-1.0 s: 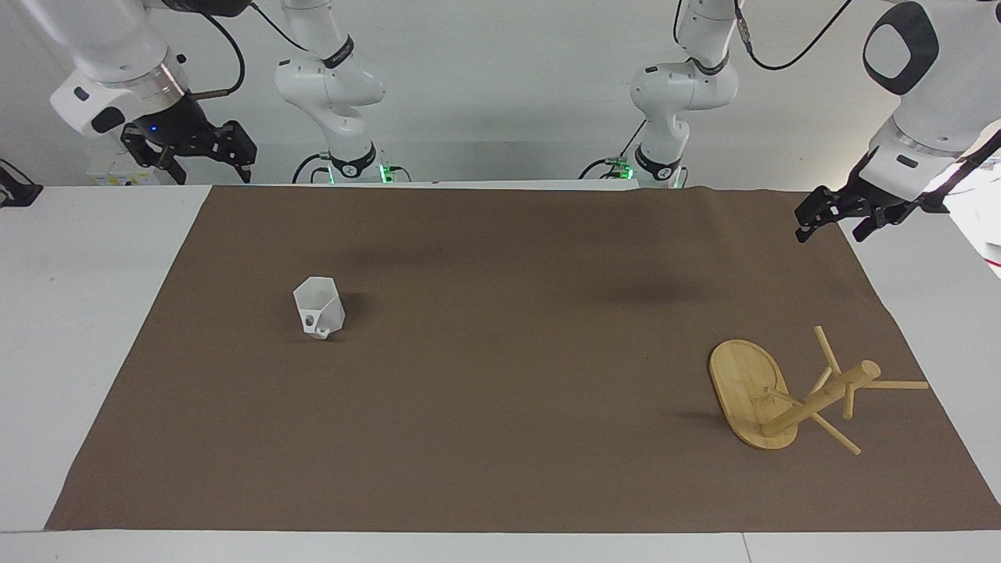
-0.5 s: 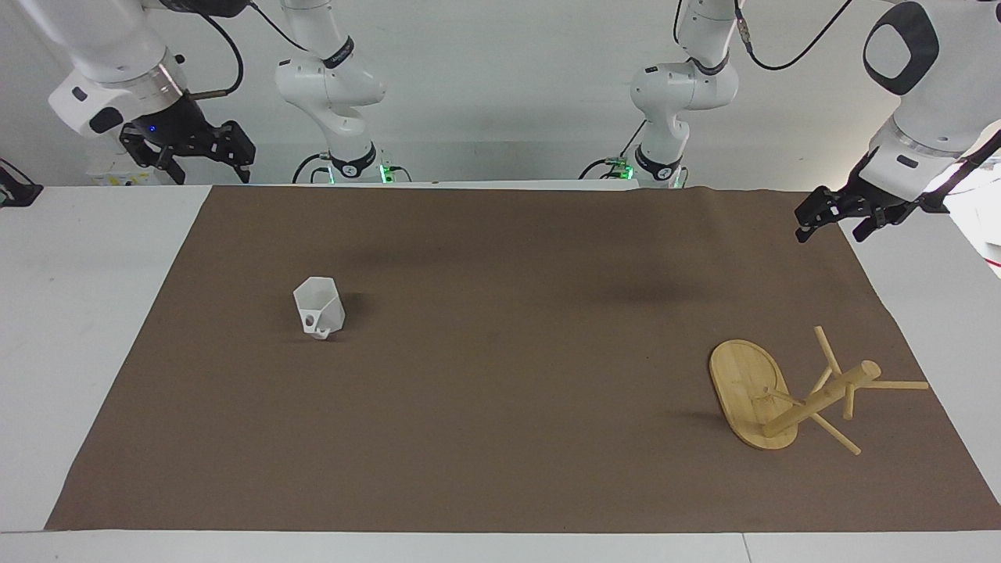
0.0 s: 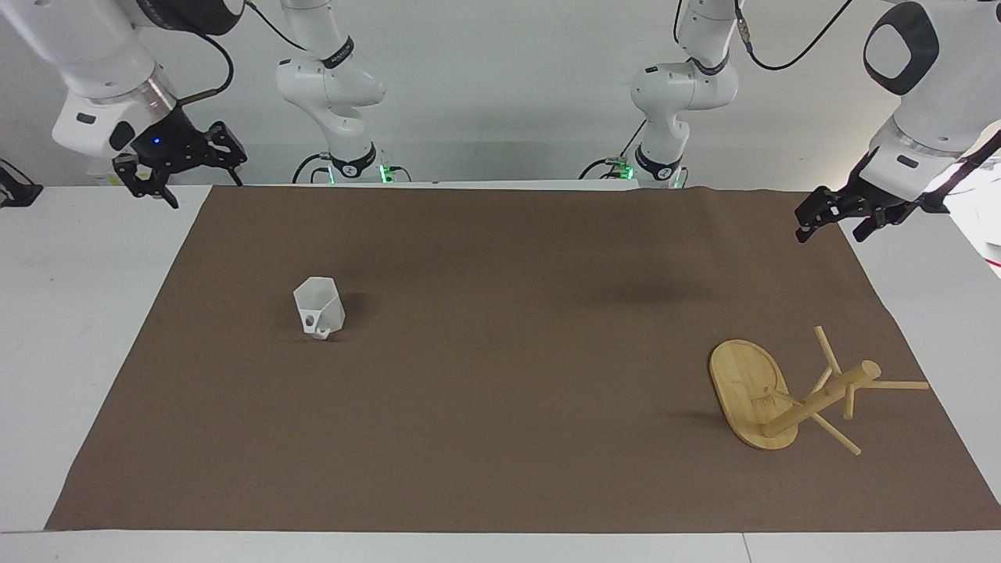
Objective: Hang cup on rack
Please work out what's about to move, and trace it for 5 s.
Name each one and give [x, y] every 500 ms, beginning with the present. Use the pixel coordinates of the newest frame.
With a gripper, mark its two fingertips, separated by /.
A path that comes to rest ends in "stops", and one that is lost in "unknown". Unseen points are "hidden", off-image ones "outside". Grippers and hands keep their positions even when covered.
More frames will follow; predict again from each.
white faceted cup: [319, 306] [319, 306] [319, 306] [319, 306] [319, 306] [319, 306] [322, 306] [331, 302] [425, 298] [527, 272] [535, 272]
robot's left gripper: [804, 238]/[857, 236] [804, 238]/[857, 236] [804, 238]/[857, 236] [804, 238]/[857, 236] [804, 238]/[857, 236] [804, 238]/[857, 236] [804, 238]/[857, 236] [804, 238]/[857, 236] [766, 239]/[821, 240] [591, 235]/[640, 226] [540, 251]/[586, 237]
robot's right gripper: [178, 201]/[238, 182] [167, 280]/[199, 235] [234, 322]/[249, 280] [300, 320]/[307, 282] [303, 326]/[313, 288] [317, 327]/[326, 290] [331, 326]/[340, 290] [349, 320]/[353, 290] [446, 321]/[448, 285] [532, 297]/[538, 262] [539, 295]/[544, 261]

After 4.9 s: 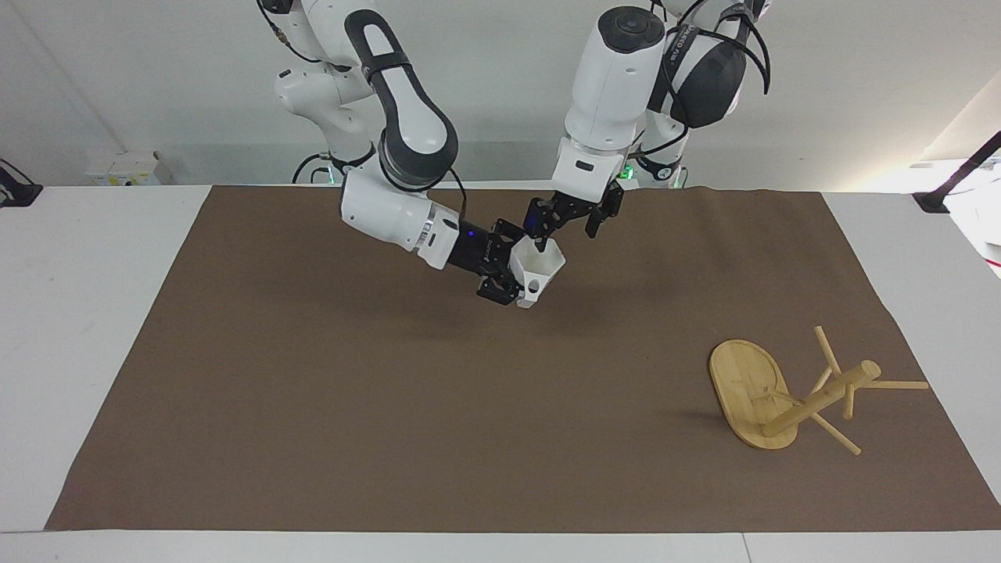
white faceted cup: [535, 272] [535, 272] [534, 274] [557, 288] [616, 313] [669, 332] [705, 354] [733, 375] [757, 395] [770, 406] [770, 407]
robot's left gripper: [542, 249]/[588, 236] [537, 257]/[568, 248] [546, 260]/[552, 258] [578, 272]/[580, 272] [638, 284]/[639, 284] [692, 309]/[693, 308] [719, 322]/[719, 321] [740, 347]/[741, 347] [758, 357]/[759, 356] [762, 359]/[770, 349] [763, 285]/[790, 272]
robot's right gripper: [540, 295]/[545, 261] [539, 295]/[544, 261] [539, 295]/[545, 261] [509, 303]/[515, 260] [344, 308]/[352, 264] [229, 284]/[254, 239] [180, 200]/[235, 173] [180, 178]/[239, 171] [197, 176]/[256, 172] [193, 175]/[252, 172] [189, 173]/[248, 173]

